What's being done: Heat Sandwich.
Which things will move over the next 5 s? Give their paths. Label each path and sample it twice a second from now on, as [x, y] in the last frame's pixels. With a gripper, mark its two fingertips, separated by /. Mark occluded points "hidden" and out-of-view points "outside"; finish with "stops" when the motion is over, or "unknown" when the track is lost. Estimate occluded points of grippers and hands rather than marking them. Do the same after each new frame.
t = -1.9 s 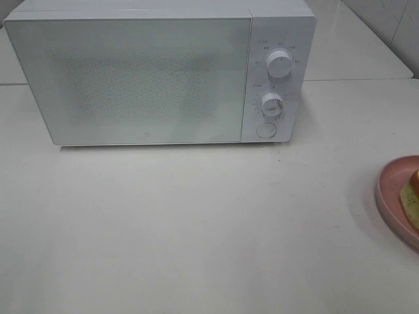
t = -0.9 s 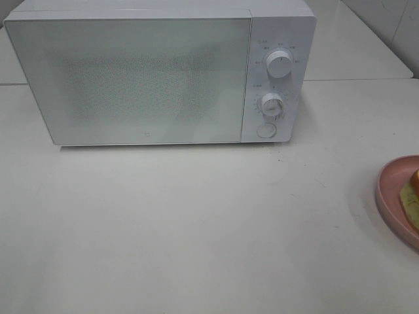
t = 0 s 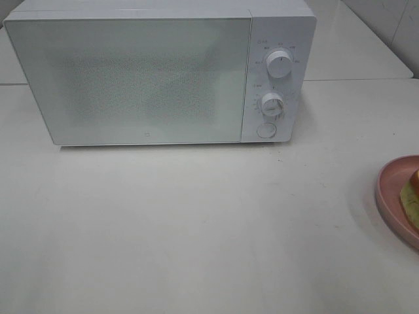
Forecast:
black robot gripper: outside outside [410, 85]/[413, 71] [382, 88]/[385, 72] [340, 124]/[345, 98] [297, 154]/[306, 128] [281, 171]/[293, 144] [295, 147]/[307, 127] [314, 139]/[318, 132] [310, 160]/[314, 156] [284, 162]/[289, 158]

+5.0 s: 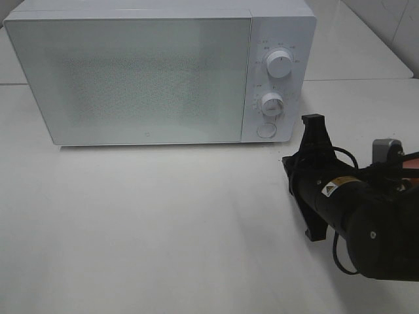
white microwave door: [136, 80] [136, 80] [136, 80] [135, 84] [133, 93] [130, 103] [108, 123] [80, 145] [65, 157] stops
black robot gripper: [284, 162]/[289, 158] [277, 150]/[281, 146] [269, 138]/[273, 135] [264, 131]/[268, 128] [264, 132]/[268, 129] [263, 132]/[267, 129] [263, 132]/[267, 129] [263, 132]/[267, 129] [264, 130]/[268, 128] [261, 139]/[266, 135] [266, 161]/[272, 152]

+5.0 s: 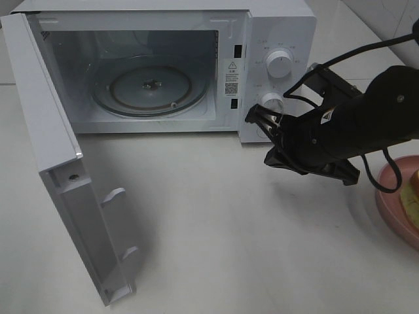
black robot gripper: [266, 161]/[272, 152] [283, 198]/[304, 196] [317, 218]/[347, 213] [346, 226]/[380, 217] [368, 221]/[402, 209] [371, 226]/[408, 208] [366, 233]/[406, 212] [367, 236]/[406, 214] [384, 235]/[401, 219] [390, 230]/[400, 220] [394, 231]/[403, 221]

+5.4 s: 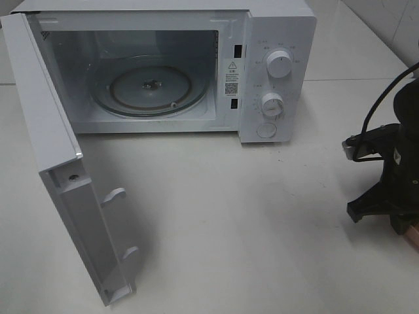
pink plate with sandwich: [414, 200] [414, 194] [415, 188] [414, 183] [407, 186] [389, 189] [363, 185] [330, 177] [284, 171] [255, 171] [247, 169]
black robot gripper: [398, 234]/[406, 224] [400, 229]/[408, 220] [401, 225]/[409, 216] [400, 223]/[408, 214] [385, 228]/[394, 219] [367, 233]/[374, 223] [351, 232]/[355, 223] [336, 230]/[337, 220] [311, 223]/[311, 214] [294, 220]/[294, 211] [296, 213]/[296, 203]

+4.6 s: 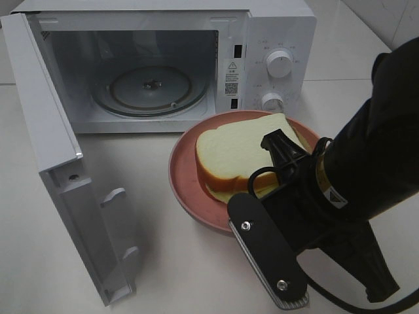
pink plate with sandwich: [249, 171] [247, 167] [244, 161] [224, 154] [200, 142] [177, 125] [165, 119] [156, 109] [156, 98] [153, 93] [155, 88]
black robot gripper: [291, 220]/[291, 211] [297, 210]/[297, 201] [297, 198]/[297, 189] [275, 191]/[275, 182] [245, 177]/[245, 168] [216, 157]/[216, 149] [197, 148]/[197, 140] [181, 137]/[181, 129] [173, 125]/[173, 118] [168, 118]/[168, 111] [171, 112]/[171, 106]

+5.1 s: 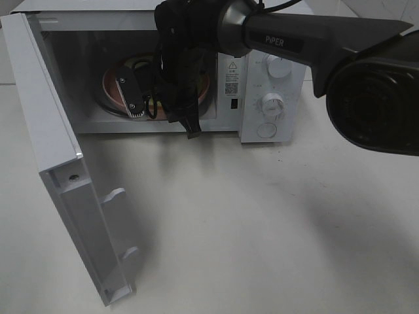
black robot gripper: [172, 111]/[172, 105] [170, 110]/[170, 103] [168, 114]/[168, 98] [166, 116]/[165, 96] [172, 122]/[171, 98] [192, 137]/[191, 110] [215, 154]/[215, 124] [262, 169]/[267, 143] [326, 189]/[335, 156] [380, 213]/[393, 177] outside

